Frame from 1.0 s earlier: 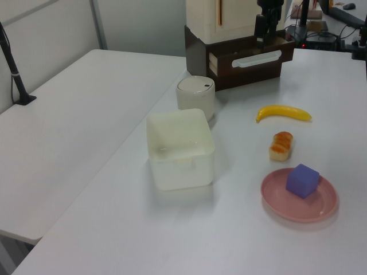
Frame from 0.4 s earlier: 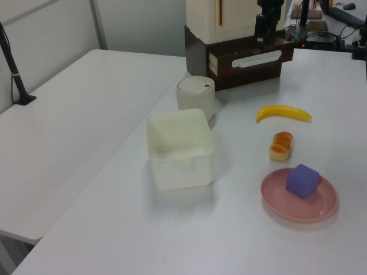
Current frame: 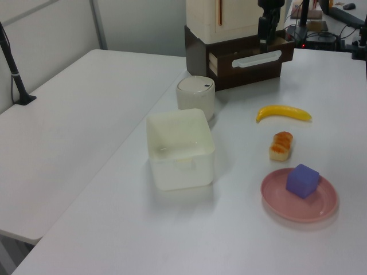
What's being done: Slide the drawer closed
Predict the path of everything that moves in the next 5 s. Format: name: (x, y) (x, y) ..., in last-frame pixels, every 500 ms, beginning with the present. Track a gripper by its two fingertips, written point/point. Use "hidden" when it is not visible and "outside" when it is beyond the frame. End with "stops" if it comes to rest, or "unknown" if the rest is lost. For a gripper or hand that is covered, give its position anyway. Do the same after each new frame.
dark wooden drawer with white handle: (253, 56) (253, 56) (253, 56) (253, 56) (253, 56) (251, 54) (247, 50) stops
gripper: (271, 39)/(264, 49) (269, 49)/(269, 49) (270, 51)/(270, 51) (260, 69)/(260, 69) (258, 74)/(257, 74) (255, 69)/(254, 70) (255, 62)/(255, 62) (255, 61)/(254, 61) (253, 60)/(252, 60) (243, 59)/(242, 60) (240, 64)/(238, 65)

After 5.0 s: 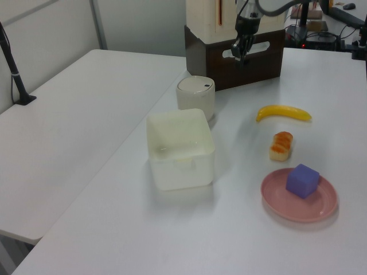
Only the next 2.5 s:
gripper: (240, 64)/(238, 65) (257, 53)/(255, 55) (271, 38)/(262, 47) (274, 37)/(264, 47) stops

